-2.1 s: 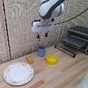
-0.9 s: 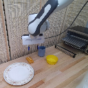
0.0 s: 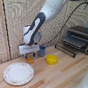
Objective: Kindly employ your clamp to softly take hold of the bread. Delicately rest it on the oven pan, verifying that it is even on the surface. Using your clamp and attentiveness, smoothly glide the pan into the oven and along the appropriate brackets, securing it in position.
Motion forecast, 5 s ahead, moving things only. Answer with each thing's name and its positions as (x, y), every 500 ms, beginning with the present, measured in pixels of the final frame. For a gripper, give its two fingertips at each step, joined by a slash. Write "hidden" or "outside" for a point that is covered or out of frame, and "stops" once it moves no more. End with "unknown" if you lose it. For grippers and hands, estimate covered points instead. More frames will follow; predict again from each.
orange bread roll: (30, 60) (30, 60) (30, 60) (30, 56) (30, 52) (30, 48) (33, 40) (36, 34) (41, 30) (49, 26) (58, 26)
gripper: (34, 56)/(26, 58) (35, 58)/(28, 60) (35, 60)/(27, 62) (33, 60)/(28, 61) (32, 58)/(28, 59) (33, 48)/(28, 49) (36, 40)/(31, 40) (39, 34)/(34, 34) (43, 31)/(38, 30) (52, 27)/(47, 26) (61, 27)/(56, 26)

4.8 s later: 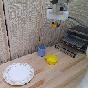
orange bread roll: (55, 26) (62, 28) (68, 31) (73, 35) (76, 36) (76, 38) (75, 39) (74, 40) stops
gripper: (57, 27)/(53, 26) (65, 28)/(61, 27) (72, 32)/(67, 31) (76, 35)/(72, 34) (80, 37)/(75, 36) (79, 38)/(75, 37) (78, 39)/(73, 38) (76, 37)/(70, 36) (74, 32)/(68, 31) (72, 33)/(65, 33) (74, 33)/(66, 33)

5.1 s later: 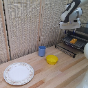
gripper: (74, 33)/(66, 33) (73, 28)/(65, 29) (72, 24)/(65, 26) (74, 24)/(66, 26) (75, 23)/(68, 26) (74, 21)/(66, 25) (72, 21)/(65, 26) (72, 20)/(66, 26) (69, 22)/(64, 28) (62, 29)/(57, 35) (62, 35)/(59, 41)

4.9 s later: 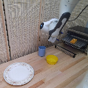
orange bread roll: (74, 41) (74, 41) (74, 41) (74, 41) (74, 40) (74, 40) (75, 39) (75, 39) (77, 39) (79, 39) (80, 38)
grey ridged oven pan: (75, 41) (75, 41) (75, 41) (75, 41) (75, 40) (75, 40) (76, 40) (77, 40) (79, 39) (80, 39) (81, 39)
gripper: (62, 34)/(59, 40) (65, 37)/(62, 43) (67, 39)/(65, 45) (68, 40)/(67, 46) (68, 41)/(67, 44) (68, 40)/(67, 42) (68, 39)/(68, 41) (69, 39)/(69, 41) (72, 39)/(72, 41) (74, 38)/(73, 40) (76, 38)/(75, 40)

